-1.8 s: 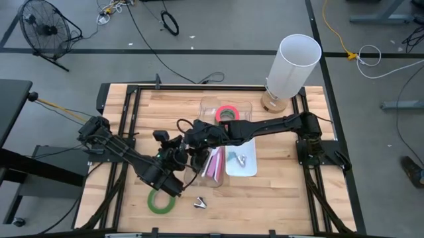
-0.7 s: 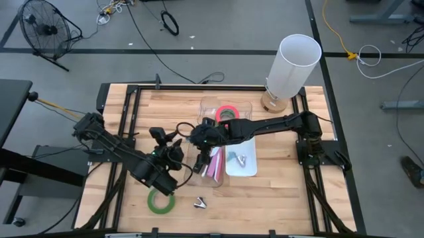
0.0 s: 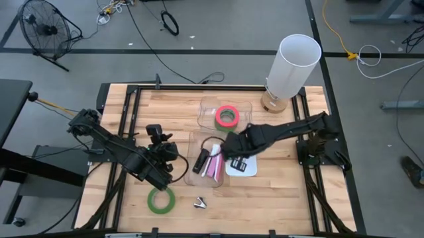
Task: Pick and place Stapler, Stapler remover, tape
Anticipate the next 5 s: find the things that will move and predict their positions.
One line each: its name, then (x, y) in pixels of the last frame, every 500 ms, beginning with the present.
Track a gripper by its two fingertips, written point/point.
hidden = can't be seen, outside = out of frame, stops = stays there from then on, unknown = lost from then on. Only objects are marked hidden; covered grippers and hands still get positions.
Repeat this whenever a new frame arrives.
robot's left gripper: (172, 135)/(174, 142) (172, 135)/(174, 142) (175, 138)/(177, 145) (195, 183)/(194, 191) (195, 207)/(193, 214) (197, 205)/(196, 212) (199, 204)/(197, 211) (199, 207)/(199, 209) (194, 205)/(194, 207) (195, 171)/(195, 173) (198, 161)/(197, 163)
robot's right gripper: (241, 148)/(241, 147) (248, 155)/(250, 152) (246, 159)/(247, 154) (232, 157)/(233, 152) (226, 158)/(227, 154) (224, 163)/(225, 158) (223, 163)/(224, 158) (223, 163)/(223, 158) (223, 163)/(224, 158) (210, 169)/(211, 164) (206, 168)/(206, 163)

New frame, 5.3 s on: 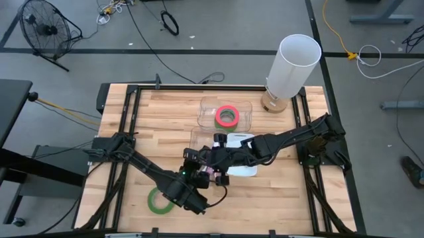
robot's left gripper: (198, 160)/(198, 162) (197, 161)/(197, 163) (197, 162)/(197, 164) (197, 161)/(196, 166) (196, 165)/(195, 171) (193, 163)/(192, 171) (192, 165)/(191, 172) (190, 167)/(190, 175) (170, 171)/(170, 178) (157, 187)/(157, 194) (161, 188)/(161, 193)
robot's right gripper: (204, 164)/(204, 158) (203, 168)/(203, 158) (199, 167)/(198, 157) (198, 161)/(198, 160) (203, 160)/(203, 159) (231, 152)/(232, 151) (240, 152)/(241, 150) (242, 159)/(245, 147) (229, 177)/(231, 165) (223, 206)/(222, 192) (223, 226)/(221, 210)

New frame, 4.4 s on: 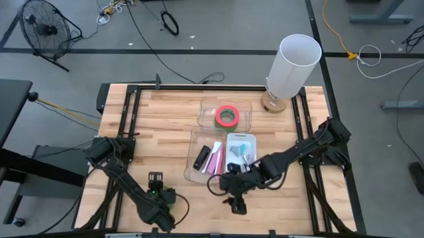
green tape roll: (161, 200) (161, 200) (161, 200) (161, 200) (161, 200) (162, 199) (162, 196) (162, 185) (170, 156) (190, 121) (206, 109)
robot's left gripper: (157, 185)/(157, 192) (160, 187)/(159, 193) (164, 191)/(164, 195) (170, 194)/(170, 199) (167, 195)/(167, 205) (169, 188)/(168, 196) (170, 188)/(169, 192) (163, 181)/(163, 185) (165, 146)/(166, 150) (194, 110)/(195, 113) (212, 95)/(213, 98)
robot's right gripper: (224, 201)/(223, 188) (222, 223)/(221, 208) (226, 233)/(223, 216) (226, 233)/(223, 217) (226, 234)/(223, 217) (226, 234)/(222, 217) (226, 235)/(222, 218) (226, 235)/(222, 218) (223, 232)/(219, 215) (219, 220)/(215, 204) (221, 201)/(220, 186)

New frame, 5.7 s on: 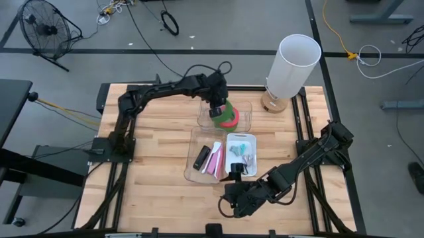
robot's left gripper: (222, 102)/(222, 105) (224, 104)/(225, 112) (219, 95)/(220, 104) (196, 108)/(194, 118) (179, 118)/(177, 128) (172, 122)/(171, 131) (171, 118)/(170, 128) (164, 123)/(164, 133) (163, 139)/(159, 150) stops
robot's right gripper: (221, 196)/(220, 181) (221, 196)/(220, 181) (219, 188)/(220, 174) (230, 155)/(233, 140) (247, 136)/(250, 124) (253, 140)/(256, 130) (258, 145)/(261, 135) (268, 133)/(270, 123) stops

